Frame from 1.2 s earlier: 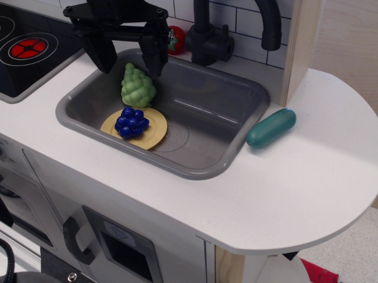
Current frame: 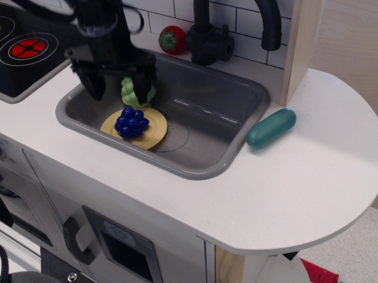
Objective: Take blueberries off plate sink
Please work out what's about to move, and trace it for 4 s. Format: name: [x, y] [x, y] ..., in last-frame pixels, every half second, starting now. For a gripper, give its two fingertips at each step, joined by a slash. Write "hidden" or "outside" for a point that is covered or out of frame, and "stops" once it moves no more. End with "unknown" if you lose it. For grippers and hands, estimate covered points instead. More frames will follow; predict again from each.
blue toy blueberries: [132, 123] [132, 123] [131, 123] [130, 123] [135, 115] [143, 105] [156, 105] [178, 121] [191, 130]
black gripper: [98, 100]/[142, 103] [103, 111]/[146, 114] [106, 115]/[148, 118] [105, 121]/[146, 124] [113, 114]/[150, 116] [124, 105]/[157, 104] [140, 104]/[171, 102] [163, 116]/[198, 113] [178, 124]/[221, 121]

